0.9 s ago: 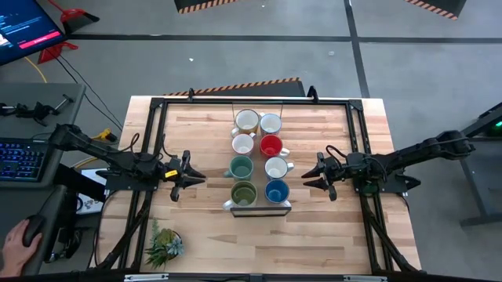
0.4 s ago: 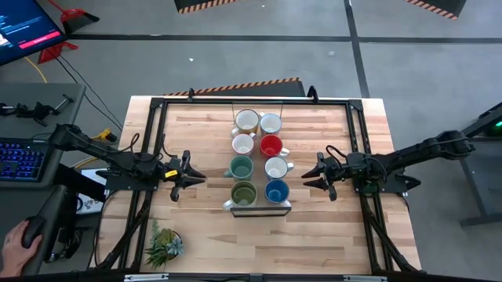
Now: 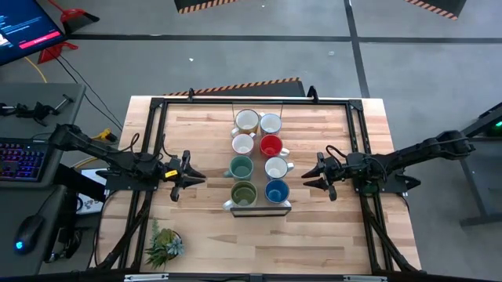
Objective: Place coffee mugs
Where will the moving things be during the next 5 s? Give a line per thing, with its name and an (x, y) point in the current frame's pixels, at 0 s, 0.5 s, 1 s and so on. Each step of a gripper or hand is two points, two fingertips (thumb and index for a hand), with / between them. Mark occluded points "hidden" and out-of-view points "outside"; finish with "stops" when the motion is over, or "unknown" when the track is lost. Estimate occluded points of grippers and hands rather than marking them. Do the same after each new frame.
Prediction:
robot's left gripper: (206, 178)/(205, 181) (203, 167)/(202, 170) (199, 159)/(199, 161) stops
robot's right gripper: (303, 184)/(302, 178) (303, 184)/(302, 178) (303, 184)/(302, 178) (303, 184)/(302, 179) (303, 184)/(302, 179) (305, 183)/(304, 177) (311, 175)/(310, 170) (316, 170)/(314, 165) stops

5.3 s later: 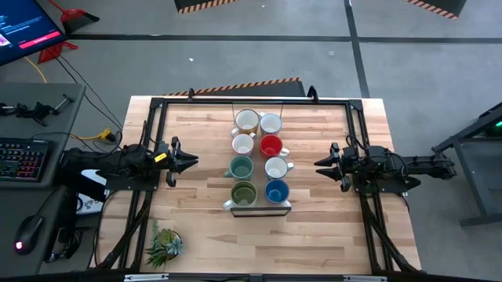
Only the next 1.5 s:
human hand: outside (30, 244)/(27, 234) (40, 238)/(39, 229) (41, 237)/(42, 229)

